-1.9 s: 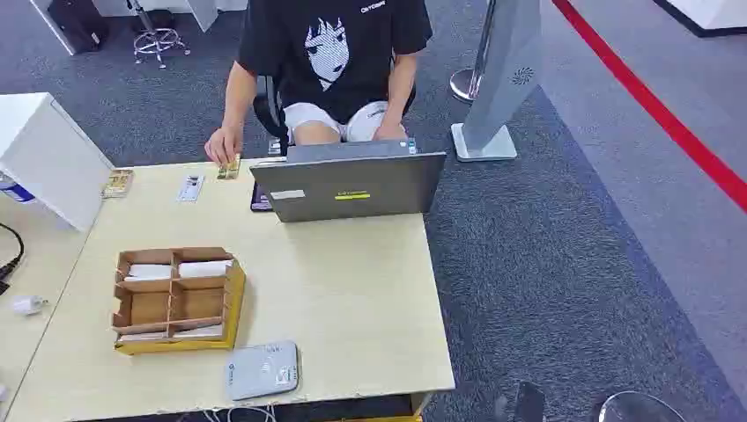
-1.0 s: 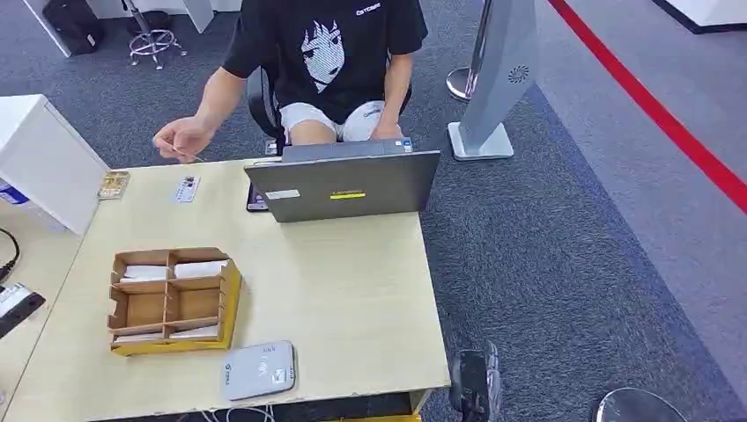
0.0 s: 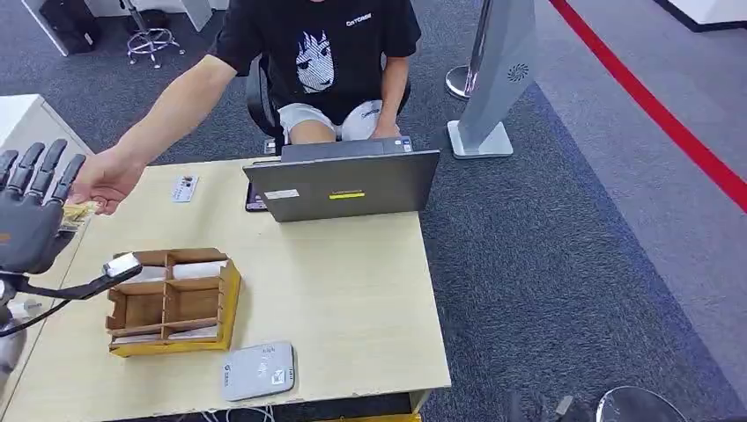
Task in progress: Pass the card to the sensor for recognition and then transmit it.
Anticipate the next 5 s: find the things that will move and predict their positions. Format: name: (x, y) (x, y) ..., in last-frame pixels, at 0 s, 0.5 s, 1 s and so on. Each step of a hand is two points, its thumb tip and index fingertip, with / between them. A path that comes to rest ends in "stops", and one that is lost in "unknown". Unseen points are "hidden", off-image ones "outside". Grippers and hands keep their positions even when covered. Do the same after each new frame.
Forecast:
yellow printed card: (72, 213) (60, 215) (65, 226) (154, 252) (232, 307) (245, 343) (255, 359) (259, 359) (241, 334) (192, 293) (136, 248)
yellow printed card: hidden hidden (113, 184) (113, 184) (123, 184) (144, 200) (166, 327) (142, 335) (136, 343) stops
yellow printed card: hidden hidden hidden hidden (123, 185) (145, 201) (177, 329) (188, 339) stops
human hand on the left: (72, 203)/(85, 210) (58, 205)/(70, 212) (115, 185)/(91, 188) (122, 183)/(104, 186) (123, 181)/(106, 186) (139, 193)/(126, 200) (159, 318)/(151, 330) (144, 319)/(138, 335) (119, 316)/(86, 346) (111, 283)/(92, 303) (107, 242)/(113, 247)
human hand on the right: (372, 139)/(382, 148) (372, 139)/(382, 148) (374, 139)/(384, 148) (369, 139)/(378, 148) (374, 139)/(384, 149) (392, 143)/(404, 157) (415, 151)/(433, 178) (416, 152)/(434, 180) (417, 152)/(434, 181) (408, 148)/(426, 172) (397, 144)/(416, 161)
left robot hand: (68, 233)/(81, 157) (50, 225)/(54, 202) (62, 232)/(64, 221) (152, 254)/(147, 248) (229, 306)/(219, 307) (247, 337)/(231, 339) (260, 351)/(246, 354) (261, 351)/(247, 354) (236, 330)/(223, 333) (185, 292)/(172, 293) (127, 251)/(115, 249)

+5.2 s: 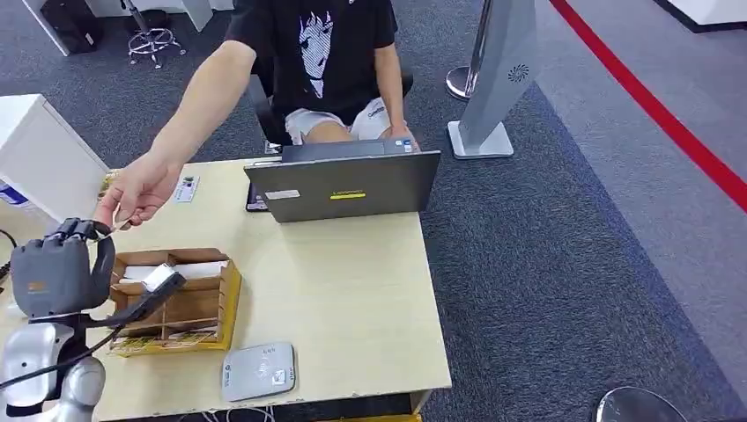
yellow printed card: (113, 230) (158, 171) (137, 165) (113, 183) stops
human hand on the left: (105, 225)/(121, 224) (155, 168)/(146, 171) (140, 155)/(128, 163) (148, 176)/(130, 178) (235, 162)/(224, 174) (258, 164)/(244, 182) (257, 162)/(244, 178) stops
human hand on the right: (392, 142)/(412, 156) (395, 142)/(414, 157) (394, 142)/(411, 156) (386, 140)/(398, 152) (397, 141)/(414, 156) (411, 145)/(425, 158) stops
left robot hand: (104, 234)/(92, 231) (119, 262)/(59, 208) (135, 294)/(67, 234) (180, 352)/(172, 287) (171, 379)/(189, 314) (144, 373)/(156, 310) (137, 371)/(137, 308) (139, 368)/(125, 305) (124, 365)/(113, 311) (89, 348)/(88, 339) (62, 330)/(51, 301)

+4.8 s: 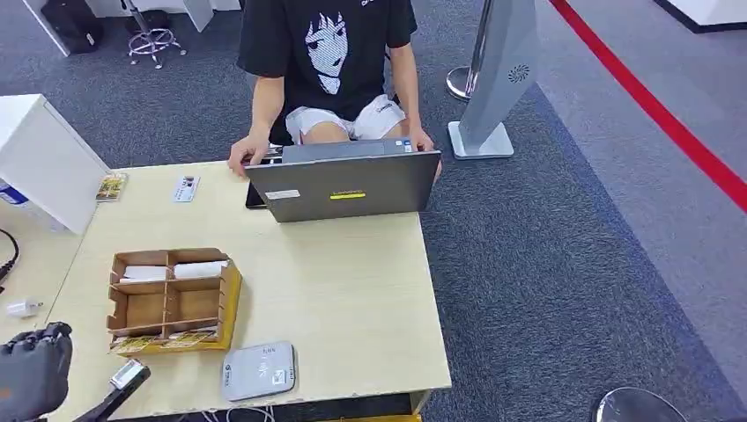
left robot hand: (64, 339)/(64, 330) (60, 317)/(30, 259) (82, 327)/(69, 265) (104, 336)/(107, 271) (126, 348)/(141, 279) (149, 367)/(156, 290) (161, 363)/(161, 291) (156, 369)/(155, 299) (138, 372)/(133, 300) (124, 351)/(117, 330) (124, 345)/(121, 333)

